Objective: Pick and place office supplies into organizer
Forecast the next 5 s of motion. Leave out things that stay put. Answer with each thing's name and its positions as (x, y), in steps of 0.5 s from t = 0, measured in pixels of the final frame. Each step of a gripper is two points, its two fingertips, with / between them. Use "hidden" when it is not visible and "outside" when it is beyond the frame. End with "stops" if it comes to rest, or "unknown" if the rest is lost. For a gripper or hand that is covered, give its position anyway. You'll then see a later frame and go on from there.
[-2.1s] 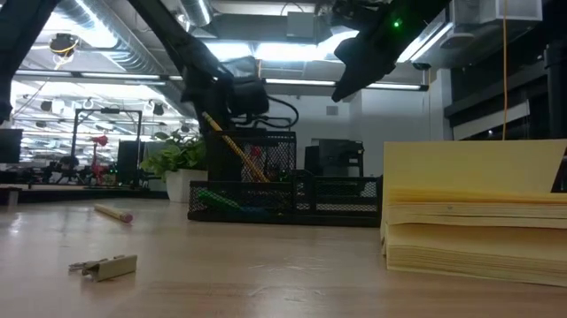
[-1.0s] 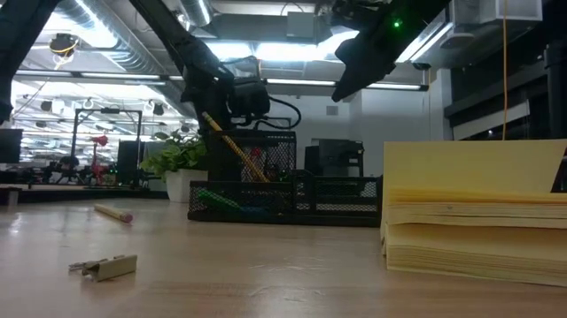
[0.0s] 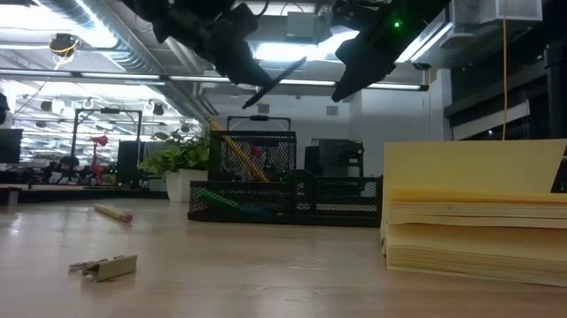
black pen: (275, 83) (274, 61) (275, 49) (283, 73) (286, 103) (274, 112) (270, 149) (269, 159) stops
black mesh desk organizer: (284, 182) (284, 182) (284, 182) (284, 182) (284, 182) (289, 181) (296, 180) stops
robot's left gripper: (272, 83)/(272, 83) (284, 55)/(284, 54) (271, 51)/(272, 49) (284, 72)/(284, 71) (285, 105)/(286, 104) (272, 119)/(273, 118) (273, 118)/(275, 116) (275, 80)/(276, 75) (263, 27)/(263, 21) (218, 10)/(217, 10) (166, 79)/(166, 79)
robot's right gripper: (334, 100)/(335, 99) (334, 100)/(335, 99) (334, 98)/(335, 98) (334, 91)/(335, 91) (335, 88)/(336, 87) (336, 87)/(337, 87) (335, 87)/(336, 87) (335, 86)/(335, 86) (330, 86)/(331, 86) (341, 79)/(342, 80) (339, 76)/(339, 77)

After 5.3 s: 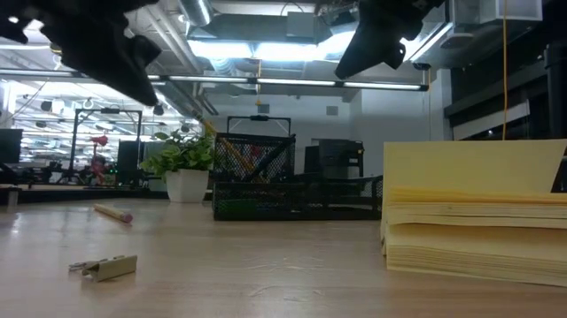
yellow pencil: (112, 213) (112, 213) (112, 213) (109, 212) (116, 208) (135, 156) (172, 121) (208, 85) (245, 49) (263, 78) (270, 95)
robot's left gripper: (155, 103)/(153, 103) (146, 131)/(133, 131) (117, 203)/(101, 207) (113, 215)/(97, 217) (124, 210)/(122, 210) (146, 154)/(143, 154) outside outside (249, 32)/(249, 31) (267, 68)/(267, 68) (272, 90)/(272, 89)
robot's right gripper: (338, 75)/(338, 76) (332, 70)/(332, 72) (326, 66)/(327, 67) (327, 66)/(327, 68) (327, 67)/(327, 68) (323, 78)/(323, 79) (317, 72)/(317, 74) stops

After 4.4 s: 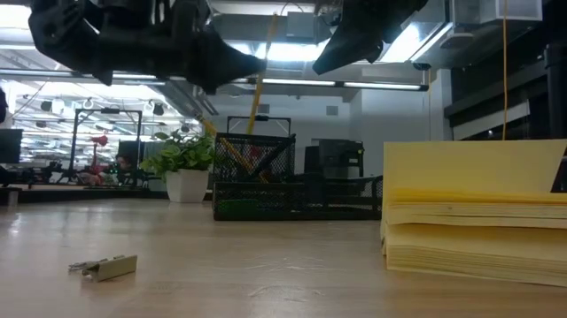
yellow pencil: (261, 73) (269, 95) (270, 95) (272, 118) (273, 142) (274, 147) stops
robot's left gripper: (265, 65)/(265, 64) (272, 88)/(272, 87) (272, 91)/(273, 88) (272, 83)/(274, 78) (258, 46)/(255, 40) (217, 46)/(212, 42) (205, 45)/(200, 40) stops
robot's right gripper: (315, 70)/(315, 71) (315, 70)/(315, 71) (315, 70)/(315, 71) (315, 70)/(315, 71) (315, 70)/(316, 71) (354, 87)/(353, 90) (482, 101)/(482, 103) outside outside outside outside

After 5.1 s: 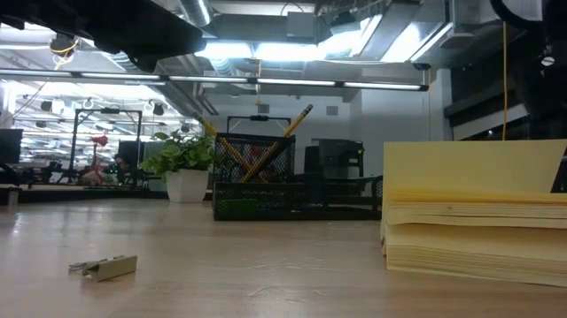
black pen: hidden hidden (410, 95) (316, 38) (273, 37) (241, 75) (224, 90) (226, 114) (219, 159) stops
robot's left gripper: (205, 45)/(201, 37) (204, 49)/(200, 42) (204, 59)/(200, 54) (191, 45)/(183, 38) (188, 43)/(179, 35) (188, 45)/(178, 38) (187, 47)/(178, 39) (187, 47)/(178, 39) (187, 47)/(178, 39) (188, 33)/(177, 25) (188, 50)/(178, 44)
robot's right gripper: outside outside (390, 88)/(392, 90) (306, 24)/(309, 26) (276, 26)/(278, 28) (233, 62)/(235, 63) (221, 79)/(224, 80) (222, 98)/(228, 100) (219, 83)/(229, 87) outside outside

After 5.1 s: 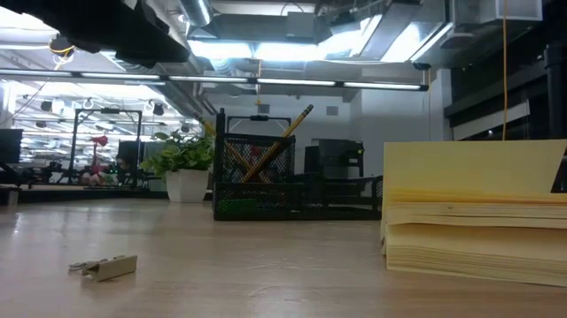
yellow sticky note pad: (482, 211) (482, 211) (482, 211) (482, 211) (482, 211) (482, 211) (482, 211) (482, 211) (482, 211) (472, 210) (467, 209)
robot's left gripper: (188, 56)/(179, 51) (191, 60)/(182, 55) (184, 59)/(174, 52) (182, 58)/(172, 50) (187, 61)/(179, 55) (187, 61)/(179, 55) (193, 64)/(186, 59) stops
robot's right gripper: outside outside outside outside outside outside outside outside/(537, 139) outside/(505, 152) (527, 231)/(482, 204) (530, 223)/(488, 197)

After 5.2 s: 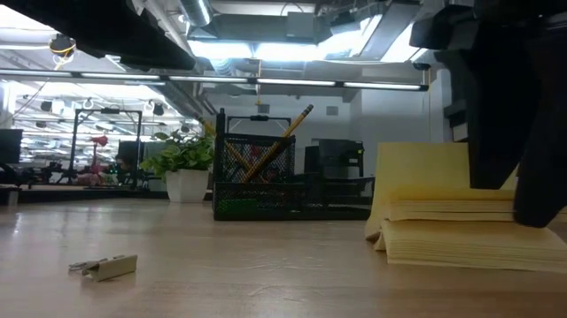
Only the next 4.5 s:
yellow sticky note pad: (468, 209) (469, 210) (467, 216) (463, 218) (441, 190) (406, 142) (371, 95) (373, 109) (349, 127) (333, 135)
robot's left gripper: (194, 64)/(188, 60) (194, 64)/(188, 60) (194, 64)/(188, 60) (194, 64)/(188, 60) (194, 64)/(188, 60) (197, 57)/(190, 53) (198, 52)/(192, 48) stops
robot's right gripper: (530, 222)/(488, 197) (544, 238)/(496, 207) (543, 261)/(507, 229) (514, 243)/(511, 239) (500, 189)/(499, 188) (459, 143)/(458, 142) (403, 82)/(403, 82) (399, 95)/(399, 95) (369, 116)/(369, 116) (351, 125)/(350, 124)

